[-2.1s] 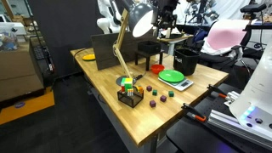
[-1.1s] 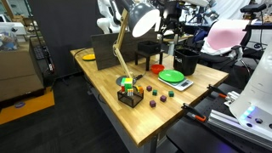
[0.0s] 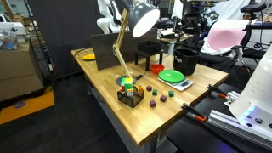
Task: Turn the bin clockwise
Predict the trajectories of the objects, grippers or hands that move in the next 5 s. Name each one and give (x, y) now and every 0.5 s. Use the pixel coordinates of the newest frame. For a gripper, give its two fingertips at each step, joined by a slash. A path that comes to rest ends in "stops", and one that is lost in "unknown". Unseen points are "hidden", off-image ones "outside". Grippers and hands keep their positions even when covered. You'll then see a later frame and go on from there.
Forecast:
gripper: (195, 43)/(178, 43) (198, 43)/(182, 43) (198, 43)/(183, 44) (198, 43)/(182, 44) (195, 44)/(179, 44) (195, 49)/(181, 50) (196, 49)/(182, 50) (195, 49)/(182, 50) (192, 52)/(179, 53) (190, 51)/(178, 53) (186, 54)/(178, 55)

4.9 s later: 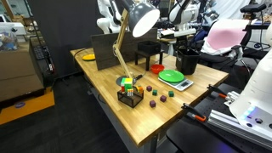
black plastic bin: (187, 61) (190, 61) (191, 60) (192, 60) (192, 59) (193, 58) (188, 57) stops
gripper: (186, 54)/(178, 55) (183, 55)/(181, 55) (182, 56)/(181, 56) (185, 53)/(184, 53) (188, 52)/(187, 52) (188, 52)/(186, 52) (183, 52)/(182, 52) (183, 51)/(182, 51) (183, 51)/(182, 51) (184, 51)/(183, 51) (184, 52)/(184, 52)

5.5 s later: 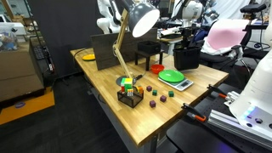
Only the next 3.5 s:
gripper: (184, 52)/(184, 52) (185, 52)/(185, 52) (185, 55)/(185, 55) (186, 56)/(184, 56) (189, 53)/(185, 52) (189, 52)/(185, 51) (189, 52)/(185, 51) (190, 48)/(186, 47)

